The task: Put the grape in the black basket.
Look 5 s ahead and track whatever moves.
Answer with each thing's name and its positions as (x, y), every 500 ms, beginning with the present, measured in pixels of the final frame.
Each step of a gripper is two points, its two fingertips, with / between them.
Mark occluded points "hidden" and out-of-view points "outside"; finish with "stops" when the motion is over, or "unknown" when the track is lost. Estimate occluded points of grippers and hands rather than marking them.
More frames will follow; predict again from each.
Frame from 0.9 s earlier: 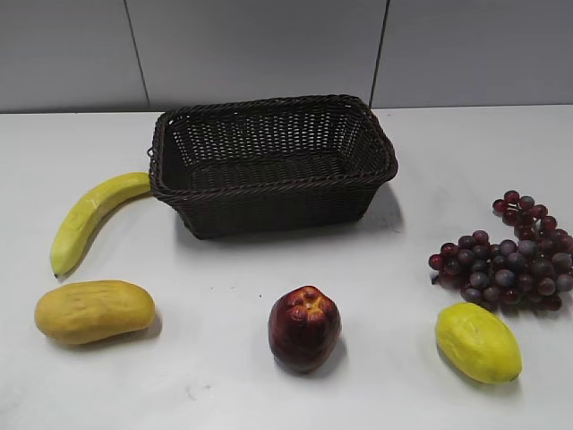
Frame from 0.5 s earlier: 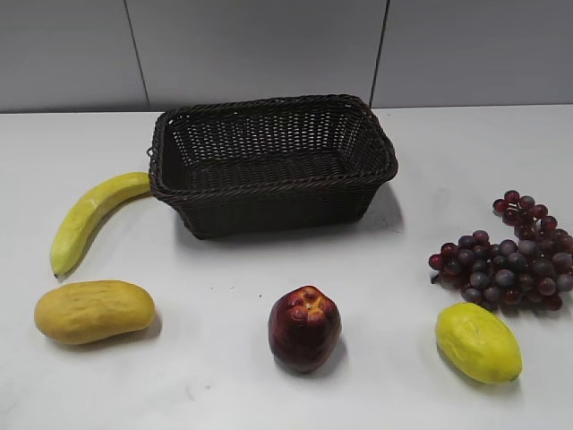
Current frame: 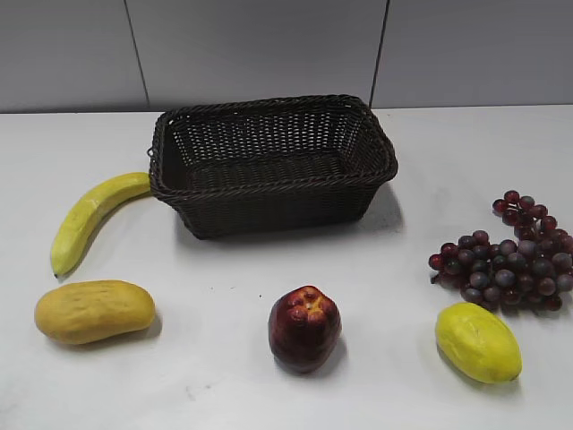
bunch of purple grapes: (509, 258) (509, 258) (509, 258) (508, 258) (505, 259) (498, 264) (489, 264) (476, 175) (421, 38) (303, 33) (256, 108)
robot's right gripper: outside outside outside (549, 224)/outside (498, 243)/(557, 267) (496, 266)/(547, 301) (503, 274)/(524, 294) (465, 108)/(479, 128) outside outside (192, 123)/(198, 103)

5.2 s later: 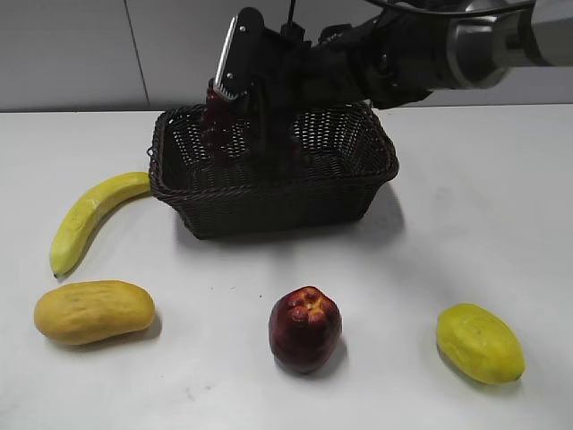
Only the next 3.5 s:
bunch of purple grapes: (255, 143) (273, 152) (278, 146) stops
robot's right gripper: (201, 152)/(206, 132) (236, 181)/(248, 135) outside outside (469, 65)/(525, 60) (537, 117)/outside outside outside

